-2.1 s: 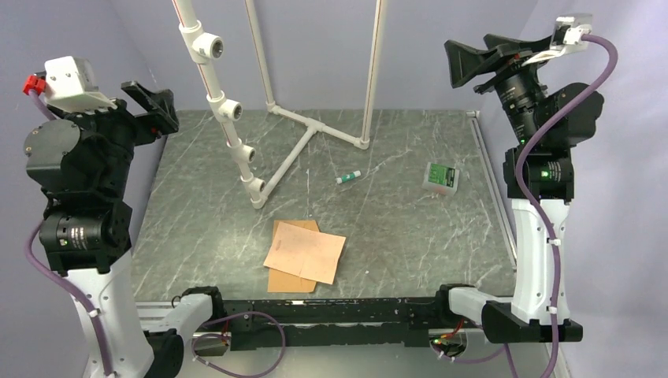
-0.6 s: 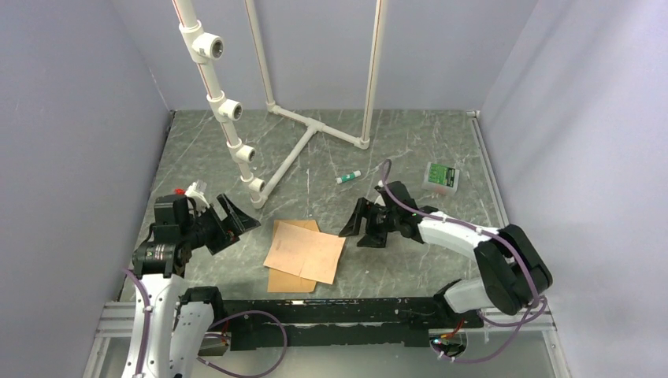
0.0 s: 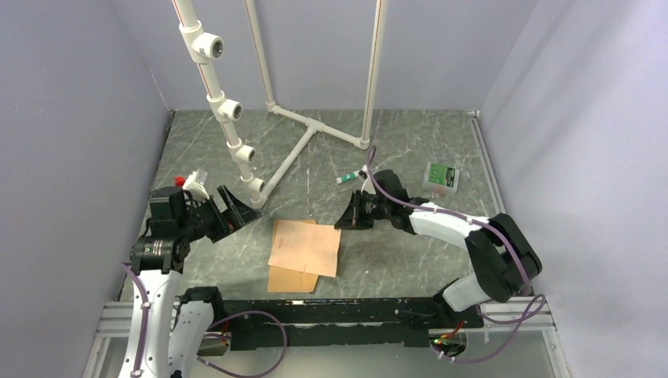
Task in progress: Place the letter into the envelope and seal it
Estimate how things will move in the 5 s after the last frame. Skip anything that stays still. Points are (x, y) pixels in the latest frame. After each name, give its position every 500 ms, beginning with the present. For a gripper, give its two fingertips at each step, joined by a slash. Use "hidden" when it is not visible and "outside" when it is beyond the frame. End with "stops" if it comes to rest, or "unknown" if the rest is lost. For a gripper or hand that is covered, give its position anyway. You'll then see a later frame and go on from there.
tan paper letter: (305, 249) (332, 205) (332, 209) (341, 208) (351, 203) (352, 200) (347, 197) (345, 187) (342, 188) (342, 195) (348, 194)
robot's left gripper: (240, 224)/(259, 213) (241, 174)/(257, 181) (248, 155)/(261, 165) (302, 156)/(315, 178) (333, 170)/(345, 196) (331, 171)/(336, 188) (336, 182)/(336, 182) (334, 170)/(334, 170) (335, 171)/(335, 171) (336, 179)/(336, 179) (334, 167)/(333, 186)
robot's right gripper: (335, 226)/(336, 226) (343, 191)/(343, 191) (350, 193)/(350, 193) (350, 188)/(350, 188) (363, 186)/(363, 186) (375, 185)/(375, 185) (368, 183)/(368, 182) (360, 146)/(383, 135) (356, 177)/(366, 164) (352, 191)/(356, 184) (357, 191)/(357, 191)

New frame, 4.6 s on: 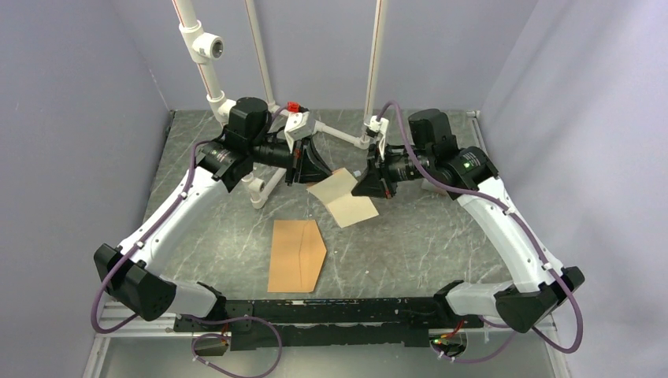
tan paper letter: (342, 195) (350, 193) (351, 198) (351, 197) (350, 181) (363, 169) (363, 175) (355, 190) (356, 200) (360, 191) (363, 174)
robot's left gripper: (336, 179)/(336, 179) (332, 162)/(330, 190) (347, 173)/(346, 196) (347, 183)/(347, 183) (344, 172)/(344, 172) (342, 159)/(346, 188) (341, 143)/(348, 172) (357, 169)/(358, 190) (359, 190)/(357, 200) (357, 194)/(357, 194) (358, 180)/(358, 180)
robot's right gripper: (352, 191)/(352, 191) (359, 189)/(359, 188) (361, 196)/(361, 196) (359, 199)/(368, 184) (364, 185)/(366, 183) (370, 165)/(370, 165) (386, 172)/(386, 172) (370, 190)/(370, 190) (364, 189)/(364, 189) (367, 184)/(369, 180) (386, 162)/(406, 139)

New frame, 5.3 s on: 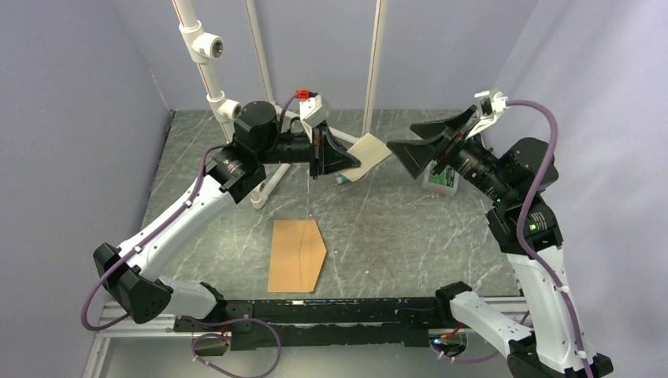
tan paper letter: (363, 157) (364, 138) (366, 138) (358, 166) (358, 169) (358, 157) (369, 190) (367, 199) (365, 208) (370, 208) (359, 213)
brown envelope: (295, 256) (295, 256) (295, 256) (295, 256) (295, 256) (295, 256) (295, 256) (295, 256) (296, 255) (309, 248) (317, 244)
robot's left gripper: (360, 161)/(360, 161) (362, 143)/(362, 143) (359, 133)/(363, 145) (356, 142)/(356, 148) (359, 149)/(359, 149) (354, 137)/(359, 154) (314, 181)/(334, 193) (280, 241)/(302, 247) (282, 259)/(303, 265) (296, 251)/(316, 257) (307, 238)/(328, 244)
robot's right gripper: (388, 139)/(410, 124) (374, 126)/(377, 124) (377, 129)/(377, 129) (367, 153)/(367, 153) (366, 171)/(365, 159) (364, 158)/(364, 158) (373, 193)/(373, 193) (371, 212)/(371, 212) (368, 208)/(368, 208) (375, 208)/(375, 208) (373, 216)/(373, 216)

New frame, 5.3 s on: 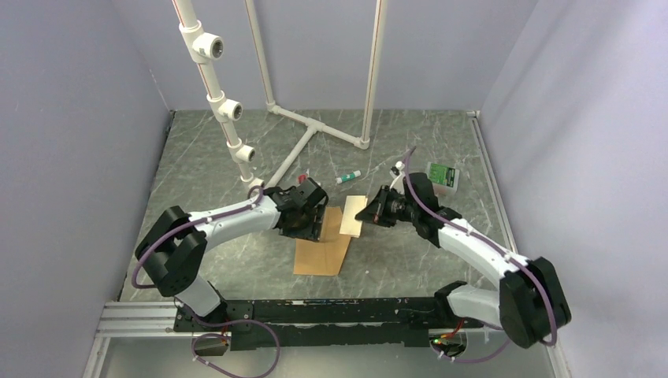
tan paper letter: (353, 216) (345, 233) (338, 237) (333, 237) stops
robot's left gripper: (295, 235)/(315, 239) (290, 246)/(301, 248) (290, 246)/(300, 248) (290, 246)/(300, 248) (290, 246)/(300, 248) (292, 247)/(299, 248) (292, 247)/(299, 248) (292, 247)/(299, 248) (291, 247)/(303, 248) stops
robot's right gripper: (357, 216)/(357, 216) (347, 232)/(347, 232) (343, 239)/(343, 239) (338, 237)/(338, 237) (339, 228)/(340, 228) (333, 234)/(333, 234) (328, 238)/(328, 238) (323, 238)/(327, 239) (330, 234)/(335, 235) (331, 234)/(342, 235) (333, 235)/(334, 235)

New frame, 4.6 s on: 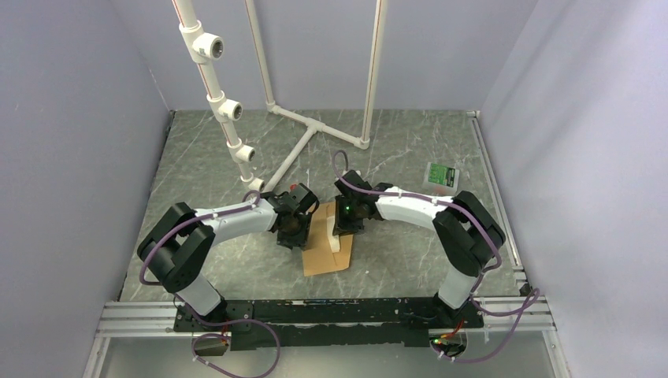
robot's left gripper: (292, 247)/(303, 248) (300, 245)/(307, 246) (300, 245)/(307, 246) (300, 245)/(308, 247) (299, 245)/(308, 247) (300, 244)/(310, 246) (297, 221)/(317, 225) (297, 203)/(324, 209) (288, 196)/(315, 199) (290, 199)/(317, 202) (302, 190)/(327, 193)
robot's right gripper: (334, 233)/(338, 234) (331, 236)/(333, 236) (330, 235)/(339, 236) (328, 235)/(335, 236) (322, 234)/(327, 235) (326, 224)/(335, 226) (357, 198)/(371, 202) (353, 187)/(367, 191) (345, 168)/(360, 172) (349, 174)/(359, 177) (351, 176)/(356, 177)

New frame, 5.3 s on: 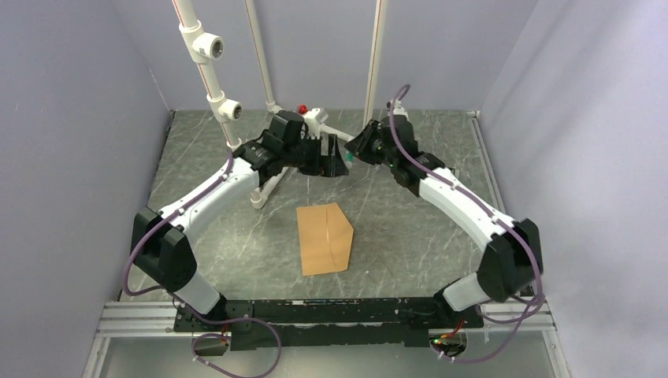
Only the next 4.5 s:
green and white glue stick: (350, 158) (351, 159) (355, 166) (359, 183) (356, 188) (354, 191) (353, 195) (355, 195) (359, 191) (346, 207)
robot's left gripper: (325, 169)/(347, 172) (347, 165)/(358, 164) (353, 173)/(355, 173) (356, 198)/(358, 200) (352, 197)/(353, 200) (353, 201)/(354, 203) (354, 196)/(359, 204) (358, 198)/(359, 202) (362, 195)/(362, 199) (343, 223)/(343, 227)
robot's right gripper: (348, 146)/(352, 148) (351, 151)/(354, 154) (354, 151)/(362, 160) (362, 168)/(375, 173) (362, 185)/(371, 187) (364, 187)/(365, 188) (361, 190)/(362, 191) (364, 187)/(366, 188) (369, 185)/(371, 185) (381, 164)/(383, 164)

